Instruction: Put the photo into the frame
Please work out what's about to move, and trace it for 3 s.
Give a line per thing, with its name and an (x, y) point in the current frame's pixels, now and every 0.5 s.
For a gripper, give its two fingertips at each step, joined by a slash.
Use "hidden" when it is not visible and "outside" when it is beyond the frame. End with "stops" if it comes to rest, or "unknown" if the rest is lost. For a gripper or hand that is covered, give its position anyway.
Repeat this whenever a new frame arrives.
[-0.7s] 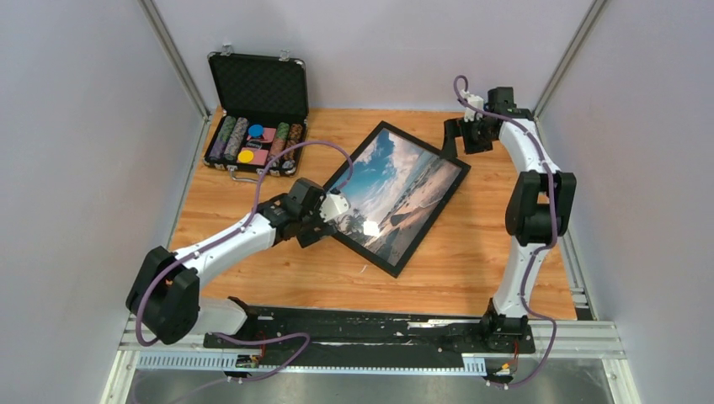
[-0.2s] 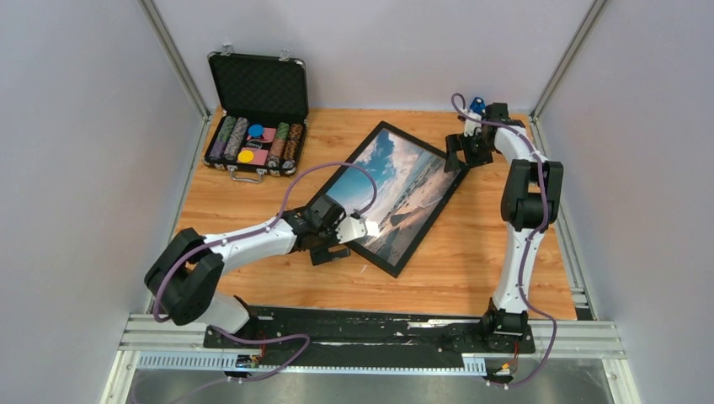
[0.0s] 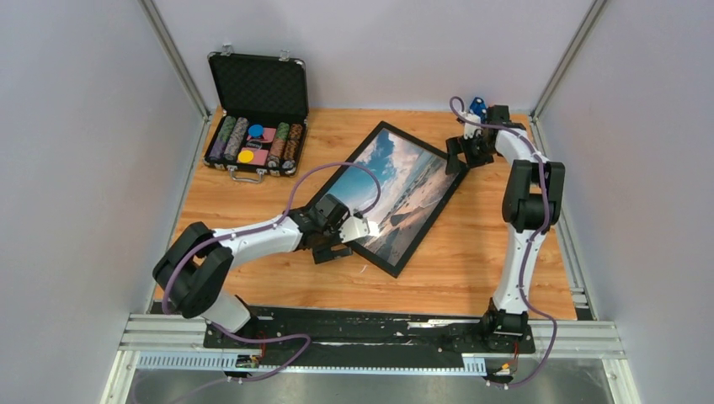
black picture frame with beach photo: (390, 193) (387, 197) (387, 203) (393, 208) (405, 200) stops
robot's left gripper: (317, 224)/(325, 252) (318, 212)/(324, 241) (316, 207)/(318, 236) (319, 196)/(318, 225) (320, 172)/(323, 199) (286, 156)/(307, 180) (255, 155)/(288, 172)
robot's right gripper: (446, 173)/(469, 167) (454, 199)/(471, 187) (465, 223)/(482, 205) (469, 251)/(485, 233) (462, 249)/(484, 231) (484, 213)/(517, 209) (496, 206)/(533, 206)

